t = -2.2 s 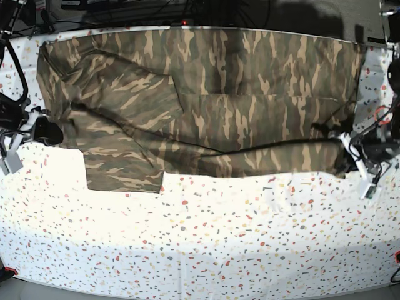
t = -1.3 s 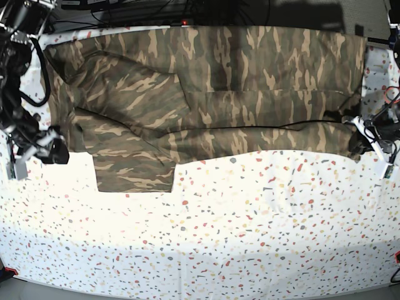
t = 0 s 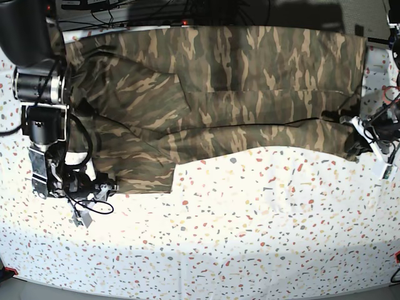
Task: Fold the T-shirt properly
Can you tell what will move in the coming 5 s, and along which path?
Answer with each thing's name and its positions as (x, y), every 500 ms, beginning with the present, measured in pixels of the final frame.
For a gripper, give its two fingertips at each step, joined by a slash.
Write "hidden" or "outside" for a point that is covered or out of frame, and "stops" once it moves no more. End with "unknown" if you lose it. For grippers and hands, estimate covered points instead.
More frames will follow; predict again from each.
camouflage T-shirt: (198, 96) (198, 96) (198, 96) (198, 96) (198, 96) (198, 96) (198, 96) (196, 97) (193, 90) (185, 96) (189, 86)
robot's left gripper: (347, 149)/(346, 148) (347, 149)/(346, 148) (347, 149)/(346, 148) (347, 149)/(346, 148) (347, 149)/(346, 148) (346, 149)/(345, 148) (346, 149)/(345, 148) (346, 143)/(345, 143) (343, 112)/(342, 112) (348, 112)/(347, 112) (347, 109)/(346, 109)
robot's right gripper: (115, 191)/(105, 191) (112, 184)/(112, 184) (107, 199)/(106, 199) (106, 205)/(97, 207) (111, 191)/(97, 193) (119, 190)/(112, 190) (116, 189)/(116, 189) (109, 203)/(109, 203) (81, 167)/(81, 167) (39, 188)/(39, 189) (47, 157)/(47, 157)

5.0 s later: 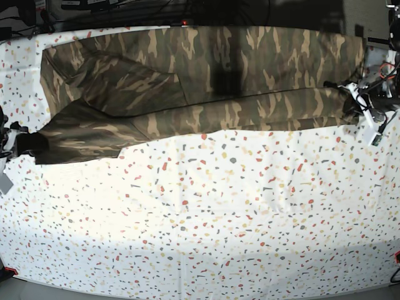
camouflage T-shirt: (189, 86) (189, 82) (189, 78) (189, 74) (189, 74) (189, 74) (189, 74) (186, 78) (186, 81) (186, 81) (187, 88)
robot's left gripper: (347, 109)/(346, 109) (350, 109)/(339, 102) (335, 129)/(324, 122) (329, 120)/(318, 113) (308, 90)/(297, 84) (306, 90)/(296, 84) (309, 92)/(298, 86) (301, 92)/(292, 90) (300, 104)/(291, 102) stops
robot's right gripper: (47, 157)/(47, 157) (47, 153)/(47, 154) (63, 86)/(63, 86) (57, 76)/(57, 76) (72, 78)/(63, 85) (55, 159)/(47, 162) (112, 119)/(102, 123) (131, 113)/(121, 119) (133, 142)/(123, 145) (101, 150)/(90, 155) (110, 107)/(98, 111)

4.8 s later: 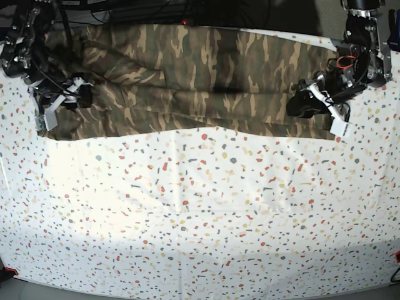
camouflage T-shirt: (186, 81) (188, 98) (190, 115) (190, 125) (191, 127) (193, 134) (196, 136) stops
robot's left gripper: (300, 104)/(291, 102) (297, 109)/(291, 108) (300, 151)/(294, 151) (310, 152)/(304, 151) (311, 111)/(304, 109) (314, 137)/(307, 136) (341, 174)/(334, 172) (350, 170)/(340, 169) (335, 158)/(322, 158) (335, 166)/(322, 165) (325, 163)/(325, 163)
robot's right gripper: (96, 114)/(84, 117) (129, 120)/(117, 125) (126, 148)/(114, 150) (124, 154)/(112, 155) (123, 154)/(111, 155) (135, 163)/(123, 164) (136, 178)/(123, 181) (135, 210)/(120, 214) stops

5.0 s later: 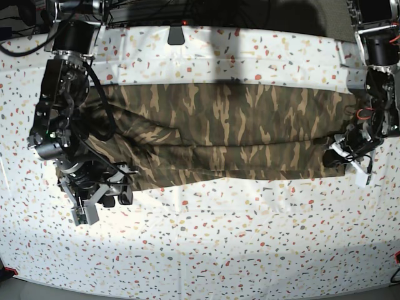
camouflage T-shirt: (198, 135) (198, 135) (197, 134) (197, 134) (197, 134) (197, 134) (197, 134) (198, 133) (202, 127) stops
robot's left gripper: (325, 163)/(325, 163) (325, 151)/(325, 151) (338, 141)/(338, 141) (336, 139)/(336, 139) (334, 140)/(334, 140) (334, 140)/(334, 140) (338, 143)/(333, 141) (344, 162)/(336, 159) (343, 163)/(335, 160) stops
robot's right gripper: (135, 207)/(120, 212) (133, 206)/(118, 210) (158, 200)/(144, 206) (185, 180)/(174, 191) (183, 189)/(172, 196) (198, 165)/(188, 177) (201, 144)/(192, 155) (212, 137)/(204, 149) (242, 90)/(237, 103) (267, 128)/(260, 144) (305, 91)/(300, 105)

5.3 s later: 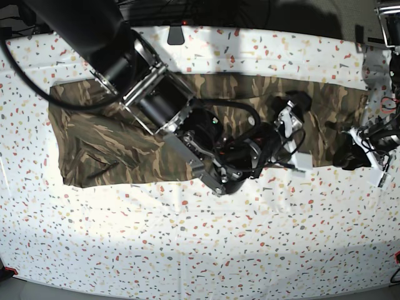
robot's left gripper: (341, 164)/(334, 161) (349, 169)/(341, 165) (352, 176)/(345, 172) (337, 183)/(329, 179) (279, 156)/(271, 153) (289, 121)/(281, 118) (288, 121)/(280, 117) (288, 121)/(280, 117) (287, 121)/(280, 117) (287, 122)/(279, 118) (290, 124)/(282, 121)
robot's right gripper: (320, 109)/(314, 123) (315, 131)/(308, 146) (326, 114)/(317, 125) (315, 180)/(304, 193) (182, 170)/(171, 179) (143, 165)/(132, 175) (149, 169)/(139, 182) (147, 160)/(146, 161) (153, 151)/(153, 152) (171, 117)/(168, 124) (165, 205)/(161, 210)

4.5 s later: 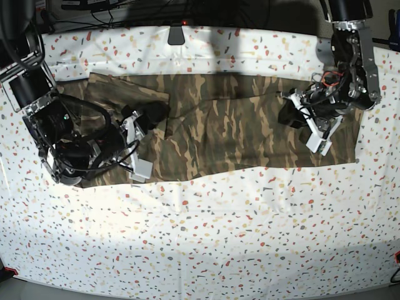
robot's left gripper: (287, 122)/(279, 118) (289, 124)/(281, 121) (325, 114)/(316, 111) (354, 124)/(344, 121) (360, 156)/(350, 154) (324, 166)/(314, 163) (333, 165)/(324, 161) (358, 164)/(349, 161) (379, 130)/(366, 132) (354, 129)/(346, 133) (361, 132)/(358, 133)
robot's right gripper: (170, 117)/(167, 124) (170, 197)/(166, 202) (139, 226)/(135, 230) (138, 224)/(133, 228) (107, 215)/(99, 219) (50, 180)/(42, 180) (103, 189)/(92, 193) (123, 119)/(113, 124) (126, 118)/(115, 123) stops

